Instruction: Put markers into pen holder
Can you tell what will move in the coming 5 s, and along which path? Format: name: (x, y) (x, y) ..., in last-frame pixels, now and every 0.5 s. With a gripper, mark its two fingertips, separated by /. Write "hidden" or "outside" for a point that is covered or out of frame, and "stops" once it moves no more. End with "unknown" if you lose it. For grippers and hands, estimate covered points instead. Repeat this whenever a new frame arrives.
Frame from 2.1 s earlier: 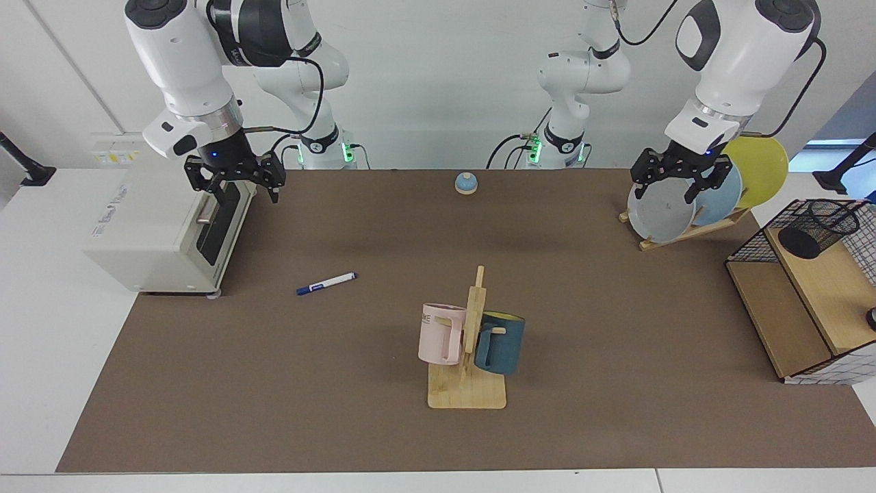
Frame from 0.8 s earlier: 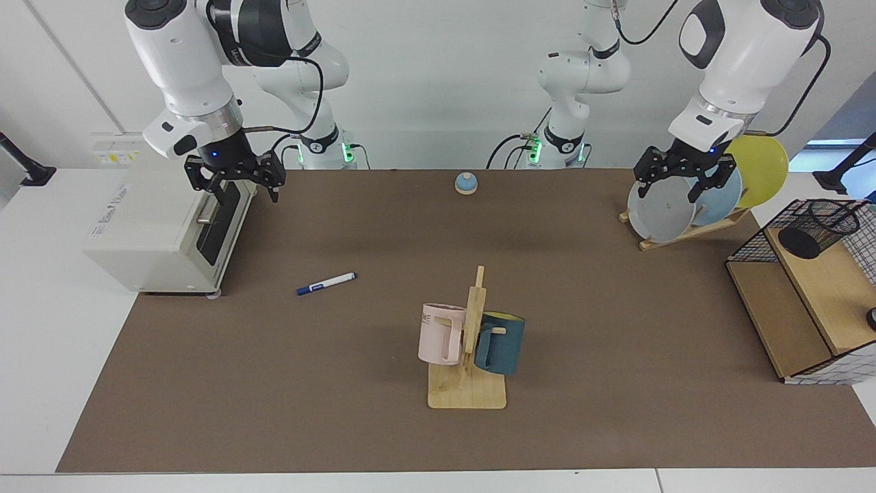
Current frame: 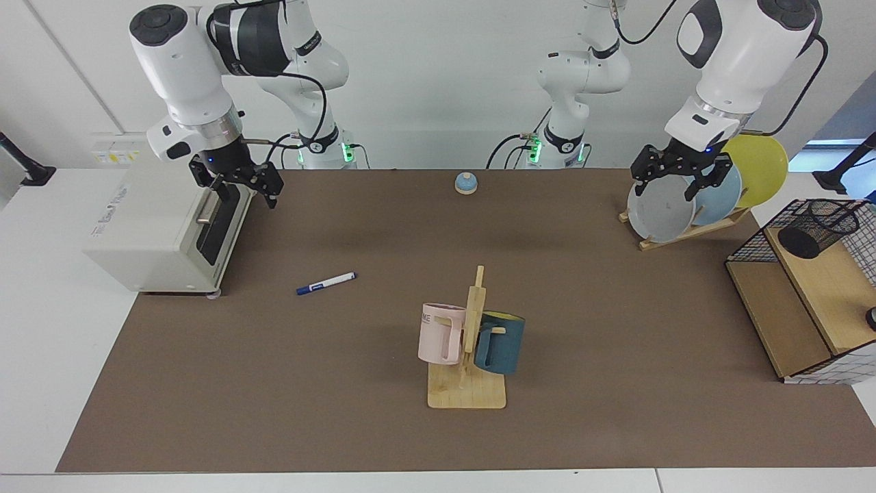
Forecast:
blue and white marker: (326, 283) (326, 283) (326, 283) (326, 283) (326, 283) (330, 276) (347, 265) (401, 244) (475, 224) (519, 211) (532, 203)
robot's left gripper: (639, 194)/(686, 198) (639, 193)/(686, 197) (639, 193)/(685, 197) (637, 191)/(683, 196) (636, 190)/(682, 195) (635, 190)/(682, 195) (633, 187)/(680, 197) (636, 182)/(679, 207) (627, 180)/(658, 211) (587, 186)/(596, 219) (557, 183)/(559, 216)
robot's right gripper: (230, 202)/(272, 207) (283, 239)/(302, 265) (296, 267)/(305, 296) (305, 273)/(313, 301) (308, 276)/(318, 298) (316, 283)/(319, 288) (325, 276)/(328, 281) (378, 250)/(380, 256) (461, 228)/(462, 235) (500, 215)/(500, 221) (513, 206)/(513, 212)

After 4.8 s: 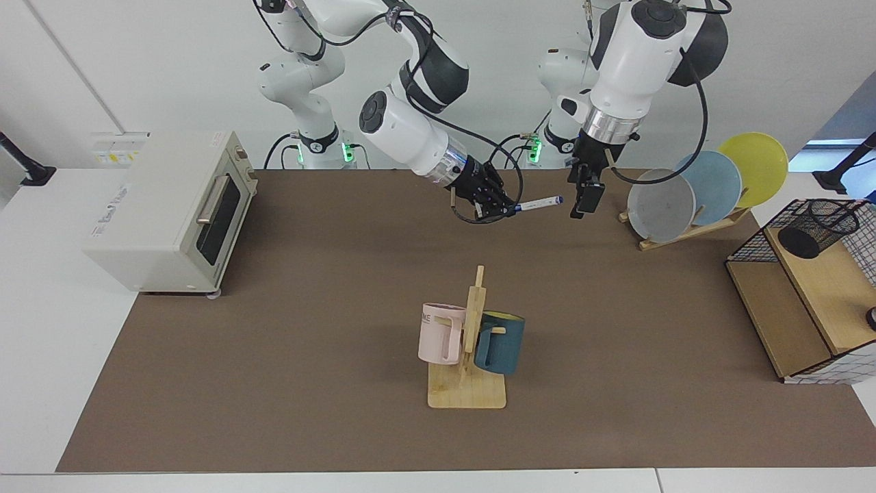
blue and white marker: (531, 205) (534, 201) (538, 203) (556, 210) (599, 219) (687, 216) (775, 197) (834, 186) (857, 200) (847, 222) (831, 230)
robot's left gripper: (572, 184)/(575, 217) (546, 193)/(546, 214) (540, 199)/(539, 205) (543, 200)/(543, 205) (620, 213)/(622, 219) (703, 207)/(706, 213) (809, 177)/(814, 183) (867, 163)/(873, 169) outside outside (847, 197)/(869, 224)
robot's right gripper: (512, 208)/(512, 214) (513, 205)/(513, 211) (514, 204)/(514, 210) (514, 202)/(514, 212) (481, 195)/(492, 223) (382, 224)/(411, 242) (290, 222)/(331, 227) (246, 208)/(292, 205) (234, 186)/(283, 182) (223, 186)/(271, 184) (224, 186)/(272, 184)

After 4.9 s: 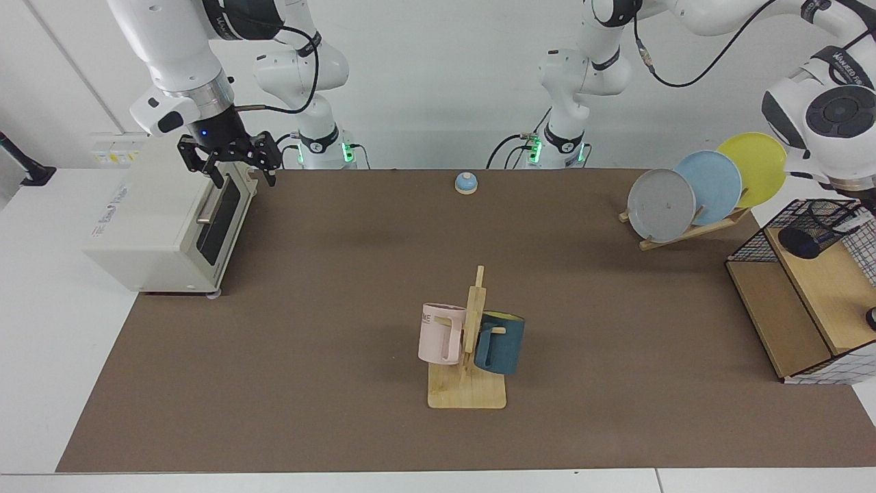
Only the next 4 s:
robot's left gripper: (871, 196)/outside (780, 200)/(812, 236) (695, 219)/(725, 253) (675, 241)/(707, 275) (668, 244)/(715, 267) (655, 242)/(703, 249) (653, 238)/(697, 240) (636, 209)/(682, 210) (633, 198)/(679, 198)

